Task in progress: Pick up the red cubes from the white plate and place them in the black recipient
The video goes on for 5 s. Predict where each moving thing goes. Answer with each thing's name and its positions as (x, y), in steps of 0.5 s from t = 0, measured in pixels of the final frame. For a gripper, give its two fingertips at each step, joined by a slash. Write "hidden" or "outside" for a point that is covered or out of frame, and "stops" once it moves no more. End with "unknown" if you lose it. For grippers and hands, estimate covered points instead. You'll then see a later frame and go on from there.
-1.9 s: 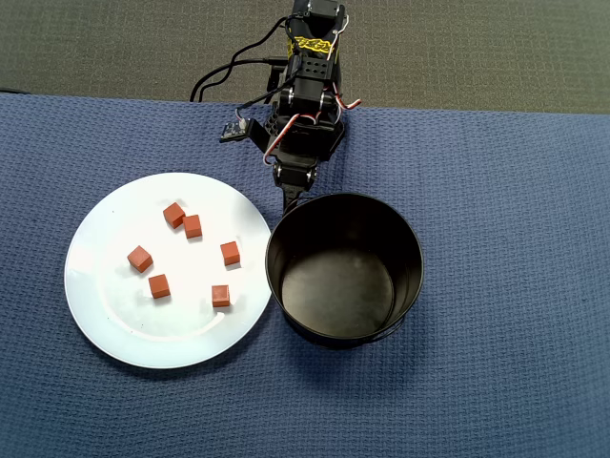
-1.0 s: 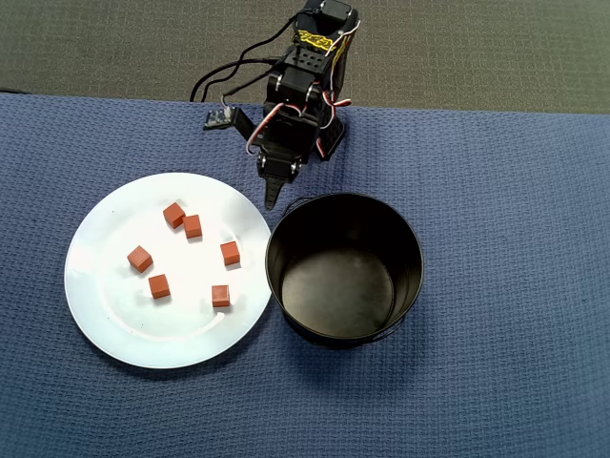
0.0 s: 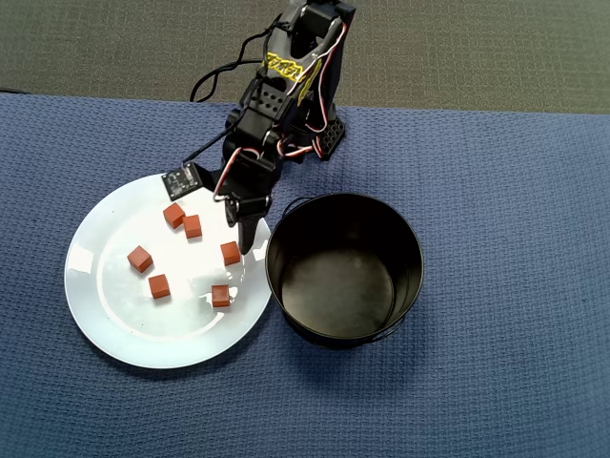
red cube: (230, 253) (230, 253) (228, 251) (237, 229) (287, 246) (346, 272) (381, 288) stops
red cube: (193, 226) (193, 226) (193, 226) (193, 226) (193, 226) (193, 226) (193, 226) (193, 223) (194, 217) (248, 215) (340, 244)
gripper: (231, 232)/(237, 246) (225, 248)/(230, 263) (223, 251)/(224, 254) (215, 218)/(215, 220) (320, 242)/(330, 259) (197, 219)/(192, 240) (182, 213)/(185, 236) (187, 217)/(190, 238) (184, 217)/(184, 220) (231, 217)/(231, 220) (303, 217)/(322, 243)

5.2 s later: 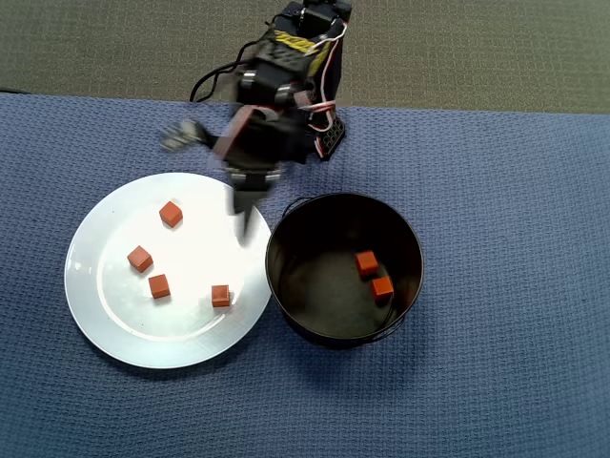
red cube: (171, 214) (171, 214) (171, 214) (169, 213) (162, 208) (235, 225) (344, 274) (356, 297) stops
gripper: (242, 221)/(249, 243) (187, 202)/(173, 214) (182, 204)/(166, 214) (178, 212)/(165, 224) (170, 210)/(167, 213) (211, 220)/(208, 222) (295, 243)/(294, 264) (195, 265)/(190, 289) (209, 283)/(208, 308) (222, 294)/(224, 314) (218, 290)/(218, 294)

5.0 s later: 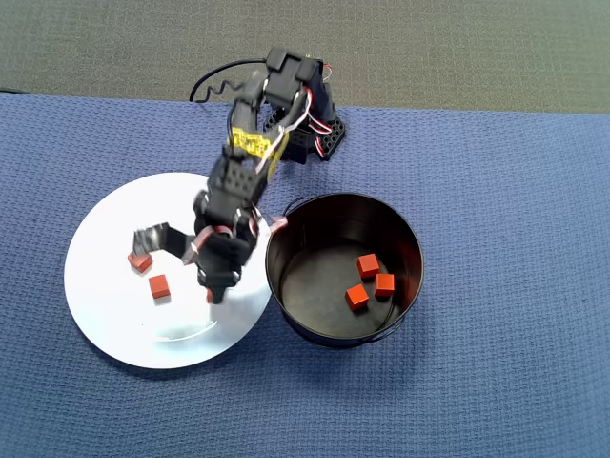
red cube: (356, 297) (356, 297) (359, 280) (359, 280) (359, 280) (359, 280) (359, 280) (359, 280) (359, 280) (361, 280) (367, 280)
red cube: (214, 293) (285, 259) (308, 287) stops
red cube: (159, 286) (159, 286) (159, 286) (159, 286) (159, 286) (159, 286) (160, 287) (154, 277) (169, 256) (292, 257) (346, 283)
gripper: (218, 290)/(218, 294) (290, 260)/(290, 262) (252, 255)/(252, 282) (183, 264)/(180, 290) (169, 278)/(167, 301) (167, 280)/(172, 303) (154, 284)/(156, 298) (151, 283)/(152, 286) (142, 246)/(141, 249) (296, 250)/(297, 253) (221, 239)/(220, 261)

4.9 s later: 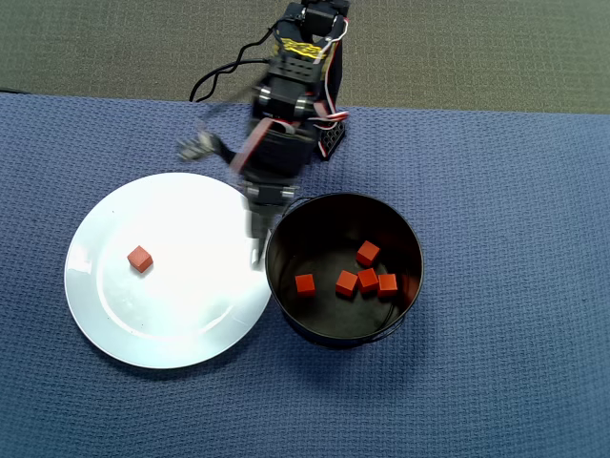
red cube: (304, 286) (304, 286) (304, 286) (304, 286) (304, 286) (304, 286) (304, 286) (304, 286) (302, 288) (295, 298) (295, 302)
red cube: (346, 283) (346, 283) (346, 283) (346, 283) (346, 283) (346, 283) (346, 283) (346, 283) (348, 286) (358, 295) (359, 298)
red cube: (140, 259) (140, 259) (140, 259) (138, 260) (138, 261) (139, 261) (147, 252) (183, 221) (291, 218) (336, 269) (337, 262)
gripper: (254, 243)/(259, 269) (158, 234)/(146, 244) (148, 245)/(133, 256) (137, 255)/(122, 267) (144, 258)/(133, 269) (147, 262)/(140, 270) (146, 261)/(143, 263) (160, 232)/(157, 234) (306, 214)/(305, 216) (325, 219)/(330, 234) (272, 201)/(272, 209)

